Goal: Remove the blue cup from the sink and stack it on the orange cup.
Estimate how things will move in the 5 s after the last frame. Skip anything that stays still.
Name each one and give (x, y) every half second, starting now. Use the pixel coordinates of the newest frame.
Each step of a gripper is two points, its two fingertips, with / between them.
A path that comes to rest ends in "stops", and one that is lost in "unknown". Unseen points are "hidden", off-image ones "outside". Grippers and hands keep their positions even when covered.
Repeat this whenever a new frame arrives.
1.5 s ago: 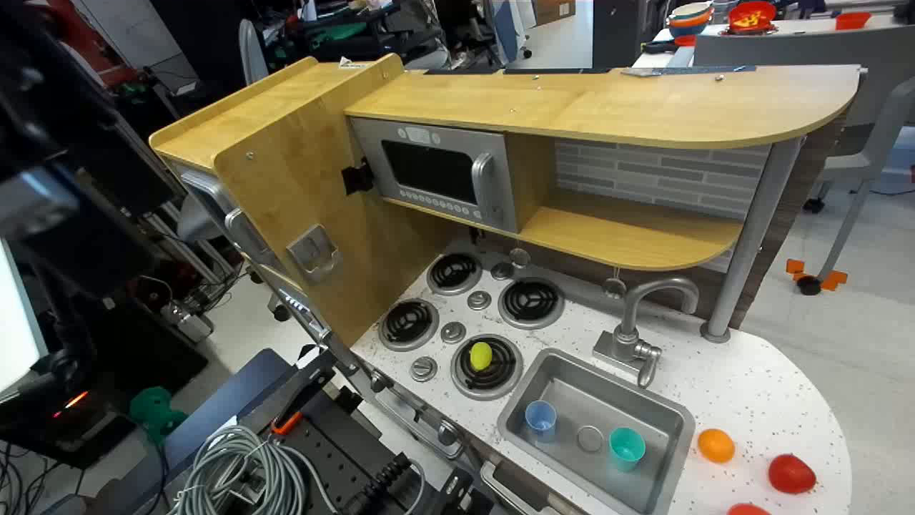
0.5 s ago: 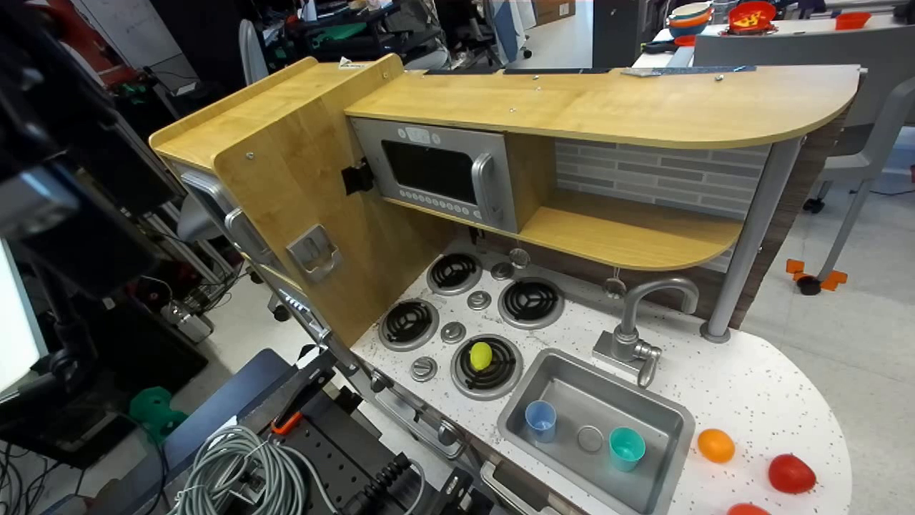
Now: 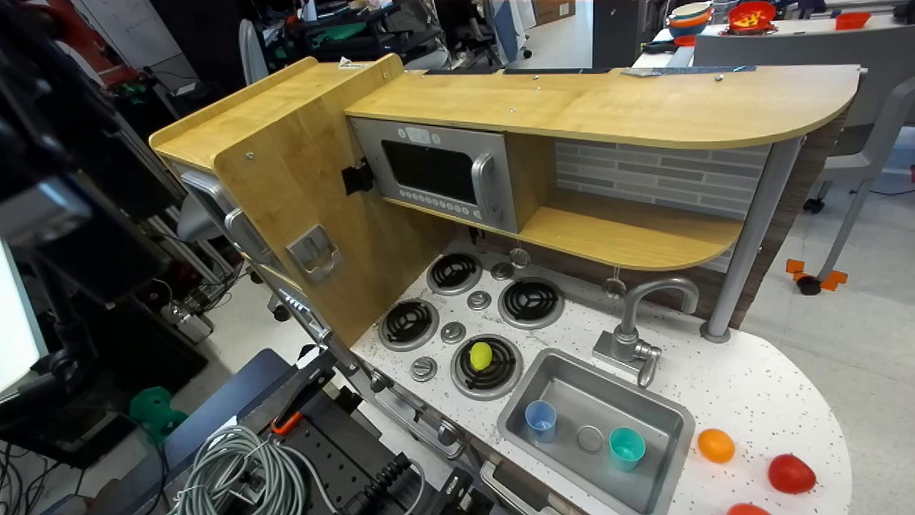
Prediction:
gripper: (142, 282)/(160, 215) (299, 325)/(244, 263) (434, 400)/(351, 353) (508, 433)/(426, 396) (553, 430)/(481, 398) (575, 430)/(510, 401) (587, 440)/(525, 412) (586, 442)/(528, 416) (586, 442)/(530, 418) (588, 442)/(534, 419) (592, 435)/(539, 414)

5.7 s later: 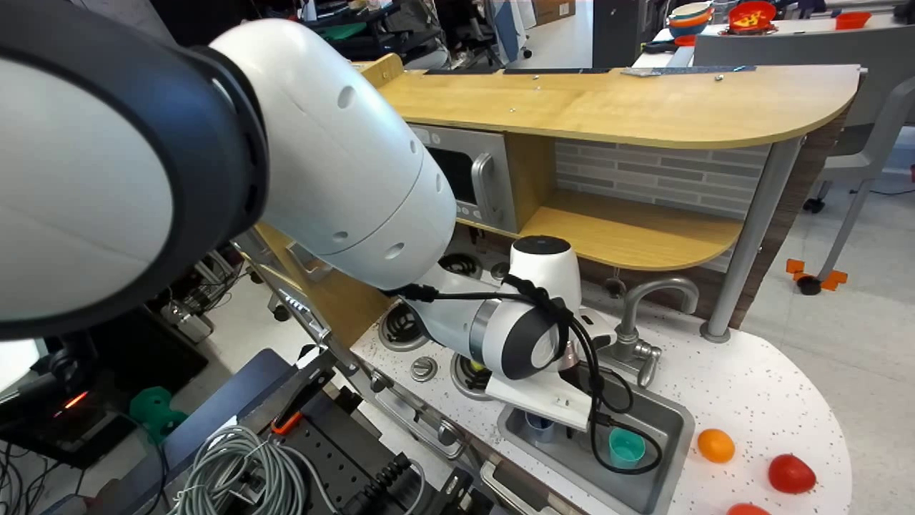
blue cup: (540, 421) (543, 424) (545, 426) hidden hidden hidden hidden hidden hidden hidden (756, 509)
gripper: (570, 434)/(546, 426) (557, 429)/(554, 428) (559, 438)/(556, 436) (572, 429)/(568, 427) (656, 416)/(652, 413) (748, 460)/(742, 455) outside/(793, 510) outside outside outside/(757, 513) outside/(733, 469)

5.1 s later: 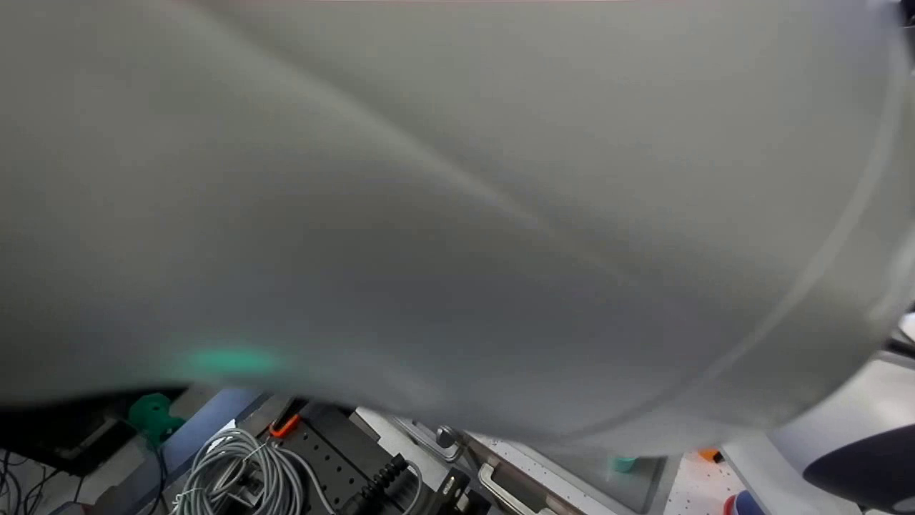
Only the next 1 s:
gripper: outside/(727, 465) outside/(670, 455) (611, 429)/(543, 393)

